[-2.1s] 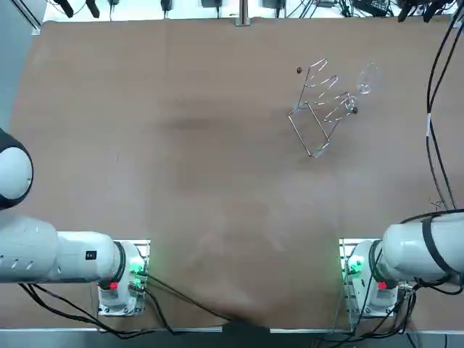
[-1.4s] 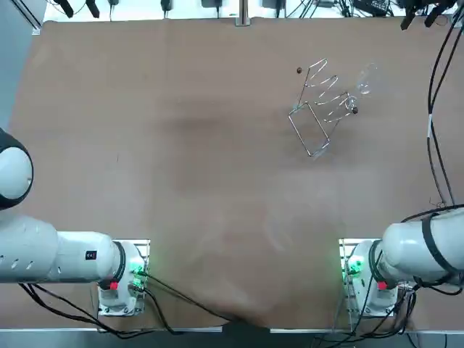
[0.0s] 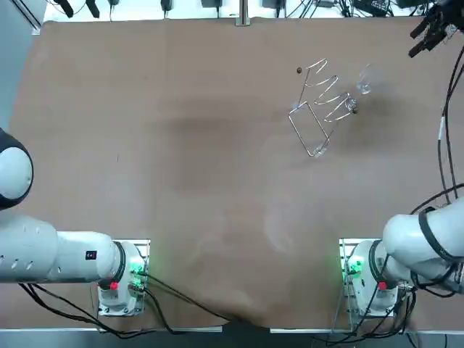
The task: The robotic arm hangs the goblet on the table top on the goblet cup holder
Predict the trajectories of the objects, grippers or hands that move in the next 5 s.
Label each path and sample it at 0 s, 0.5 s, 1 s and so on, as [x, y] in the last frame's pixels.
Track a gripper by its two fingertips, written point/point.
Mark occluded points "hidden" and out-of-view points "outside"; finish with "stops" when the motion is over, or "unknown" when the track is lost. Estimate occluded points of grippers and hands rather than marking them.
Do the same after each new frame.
right gripper: [412, 36]/[410, 56] [402, 53]/[402, 74] [389, 63]/[390, 85] [376, 70]/[377, 91] [366, 74]/[366, 96] [365, 78]/[365, 100] [362, 83]/[363, 104] [360, 86]/[361, 107] [358, 85]/[359, 106] [356, 85]/[357, 105] [354, 85]/[355, 104]

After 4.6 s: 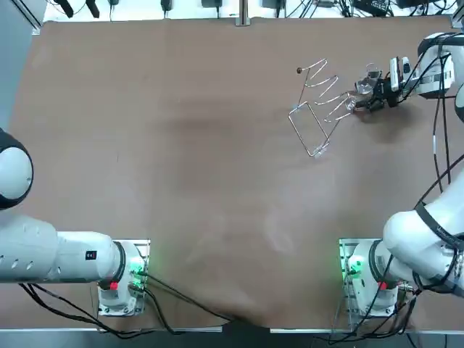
clear glass goblet: [364, 86] [364, 86] [364, 86] [364, 86] [363, 85] [362, 83] [364, 82] [366, 81] [373, 69] [381, 53] [387, 38]
right gripper: [355, 85]/[356, 105] [354, 85]/[355, 104] [353, 85]/[353, 103] [352, 86]/[352, 102] [350, 93]/[351, 100] [349, 94]/[350, 99] [351, 93]/[352, 98] [353, 92]/[353, 97] [362, 80]/[363, 85] [374, 64]/[375, 69] [384, 52]/[384, 56]

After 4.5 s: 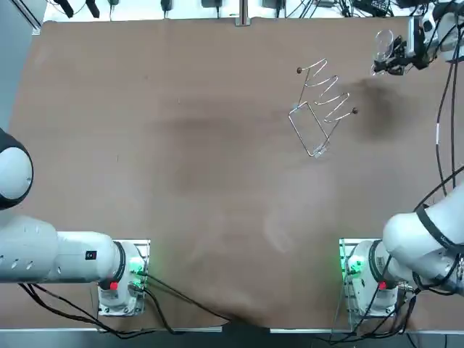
clear glass goblet: [381, 53] [387, 38] [390, 28] [388, 23] [383, 28] [382, 37] [383, 45] [381, 48] [378, 48] [373, 49] [368, 54]
right gripper: [374, 64]/[375, 69] [384, 52]/[384, 56] [393, 41]/[392, 44] [394, 40]/[392, 42] [385, 48]/[384, 47] [384, 54]/[383, 52] [386, 59]/[384, 57] [384, 59]/[381, 57] [381, 57]/[378, 54] [376, 56]/[372, 52] [368, 57]/[363, 54]

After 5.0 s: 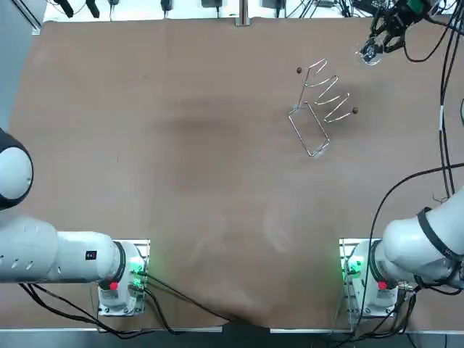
clear glass goblet: [368, 54] [353, 59] [347, 60] [342, 61] [338, 63] [334, 65] [330, 65] [327, 65] [324, 65] [325, 65] [325, 69]
right gripper: [368, 57]/[363, 54] [353, 60]/[349, 57] [347, 61]/[343, 58] [343, 62]/[338, 59] [339, 64]/[335, 61] [336, 64]/[331, 61] [332, 63]/[328, 60] [329, 64]/[324, 61] [326, 64]/[322, 61] [327, 63]/[322, 60] [328, 67]/[323, 65]

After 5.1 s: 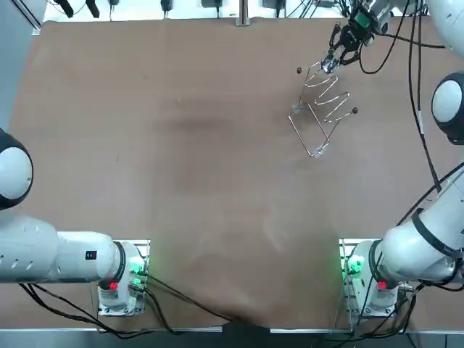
clear glass goblet: [325, 70] [322, 72] [320, 73] [317, 76] [317, 77] [308, 91] [308, 93] [316, 88] stops
right gripper: [328, 69]/[323, 66] [325, 70]/[321, 67] [322, 72]/[318, 69] [319, 75]/[315, 72] [320, 75]/[315, 72] [323, 79]/[312, 69] [328, 82]/[313, 64] [339, 61]/[325, 39] [360, 36]/[343, 17] [384, 20]/[363, 10] [406, 13]/[382, 10]

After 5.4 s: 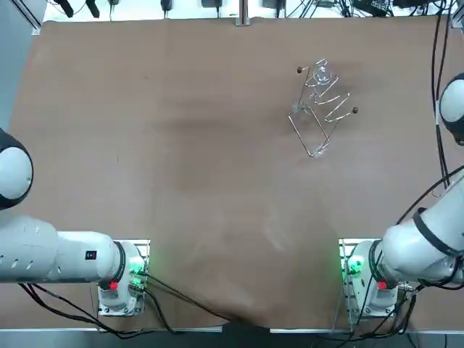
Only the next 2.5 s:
right gripper: [419, 7]/[394, 4] [427, 8]/[399, 6] [430, 13]/[403, 11] [430, 21]/[403, 18] stops

